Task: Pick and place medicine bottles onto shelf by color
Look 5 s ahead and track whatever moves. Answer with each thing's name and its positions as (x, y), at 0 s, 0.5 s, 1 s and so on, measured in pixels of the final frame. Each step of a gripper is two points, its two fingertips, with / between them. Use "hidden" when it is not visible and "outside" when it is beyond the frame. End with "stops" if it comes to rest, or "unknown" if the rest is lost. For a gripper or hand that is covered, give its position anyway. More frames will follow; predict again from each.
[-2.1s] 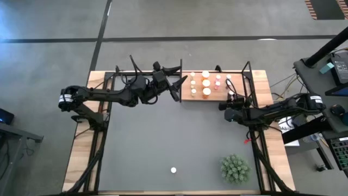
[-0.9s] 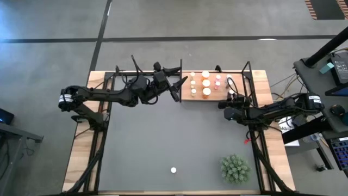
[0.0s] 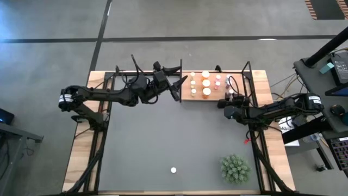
robot's left gripper: (181, 67)/(187, 75) (181, 67)/(187, 75) (181, 67)/(187, 75) (181, 67)/(187, 75) (181, 67)/(187, 75) (183, 71)/(188, 79) (182, 90)/(187, 95) (181, 118)/(185, 123) (164, 139)/(169, 142) (142, 142)/(148, 146) (136, 139)/(143, 143)
robot's right gripper: (226, 93)/(232, 92) (222, 96)/(229, 95) (220, 97)/(228, 96) (225, 101)/(234, 98) (225, 100)/(234, 98) (222, 105)/(231, 105) (213, 106)/(221, 102) (203, 128)/(205, 119) (190, 149)/(188, 139) (177, 164)/(174, 155) (173, 176)/(170, 167)

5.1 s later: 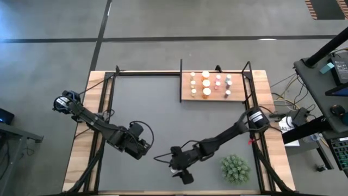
pink bottle with white cap: (173, 170) (173, 170) (176, 167) (185, 150) (195, 129) (205, 107) (212, 100) (216, 97) (217, 97) stops
robot's left gripper: (136, 139)/(143, 143) (136, 138)/(142, 143) (136, 138)/(142, 143) (148, 139)/(153, 144) (167, 130)/(169, 139) (151, 107)/(153, 115) (147, 104)/(148, 112) (148, 107)/(149, 114) (145, 104)/(146, 111) (145, 106)/(145, 114) (146, 107)/(147, 114)
robot's right gripper: (172, 176)/(169, 167) (173, 175)/(171, 168) (174, 172)/(173, 168) (185, 151)/(184, 146) (199, 122)/(200, 119) (204, 105)/(206, 102) (209, 98)/(212, 97) (214, 96)/(218, 95) (217, 97)/(220, 97) (217, 94)/(221, 93) (217, 94)/(221, 93)

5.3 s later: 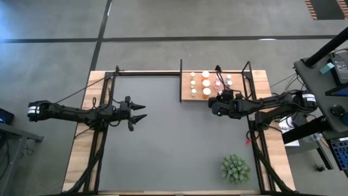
robot's left gripper: (145, 107)/(147, 114) (145, 107)/(147, 114) (145, 107)/(147, 114) (145, 107)/(147, 114) (145, 107)/(147, 114) (145, 107)/(147, 114) (145, 107)/(147, 114) (145, 107)/(147, 114) (145, 107)/(147, 114) (145, 106)/(146, 114) (137, 101)/(137, 108)
robot's right gripper: (218, 93)/(221, 93) (216, 94)/(220, 94) (216, 95)/(220, 94) (214, 96)/(220, 95) (215, 98)/(221, 96) (214, 97)/(220, 95) (219, 93)/(224, 89) (223, 93)/(228, 88) (219, 94)/(224, 90) (219, 96)/(223, 92) (218, 98)/(222, 94)

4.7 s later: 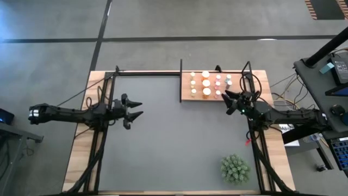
robot's left gripper: (142, 104)/(143, 111) (133, 99)/(133, 106) (125, 96)/(125, 103) (126, 96)/(126, 103) (131, 98)/(131, 105) (135, 99)/(135, 107) (136, 100)/(137, 108) stops
robot's right gripper: (219, 96)/(223, 92) (218, 98)/(222, 94) (217, 100)/(220, 97) stops

